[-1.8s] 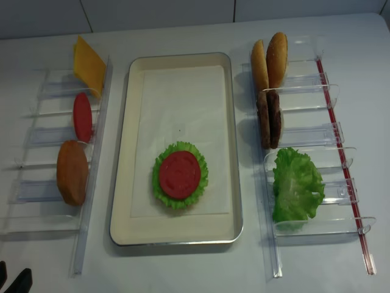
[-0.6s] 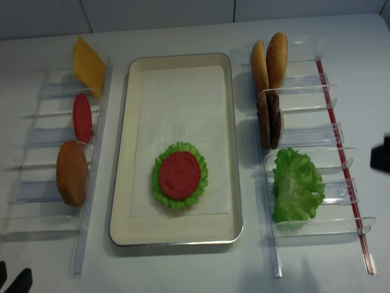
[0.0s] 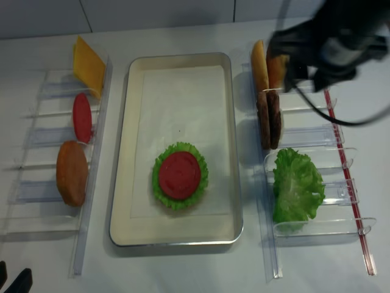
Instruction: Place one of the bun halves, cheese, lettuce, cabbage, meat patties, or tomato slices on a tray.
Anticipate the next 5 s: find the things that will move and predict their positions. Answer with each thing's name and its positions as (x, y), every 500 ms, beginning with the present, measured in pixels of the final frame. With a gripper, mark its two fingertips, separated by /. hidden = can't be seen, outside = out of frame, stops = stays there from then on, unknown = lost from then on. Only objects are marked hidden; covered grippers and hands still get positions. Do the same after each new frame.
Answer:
brown meat patty: (263, 120) (263, 120) (263, 120) (263, 120) (264, 119) (264, 119) (259, 105) (217, 116) (175, 135) (150, 152) (160, 151)
right gripper: (287, 90)/(315, 90) (263, 99)/(288, 101) (247, 107)/(272, 110) (251, 114)/(271, 116) (256, 118)/(270, 119) (260, 118)/(269, 119) (256, 102)/(264, 104) (214, 110)/(221, 113) (173, 129)/(179, 133) (152, 144)/(158, 149) (164, 144)/(168, 150)

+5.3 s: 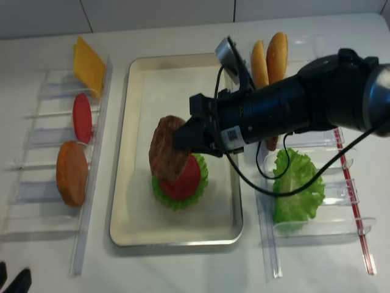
brown meat patty: (169, 149) (172, 161) (173, 165) (175, 164) (178, 164) (182, 165) (185, 166) stops
right gripper: (174, 142)/(177, 149) (175, 152)/(179, 159) (177, 155)/(181, 163) (179, 154)/(183, 162) (181, 155)/(190, 165) (182, 156)/(197, 168) (184, 158)/(204, 171) (189, 159)/(209, 169) (201, 139)/(224, 144) (243, 93)/(268, 93) (280, 64)/(305, 63)

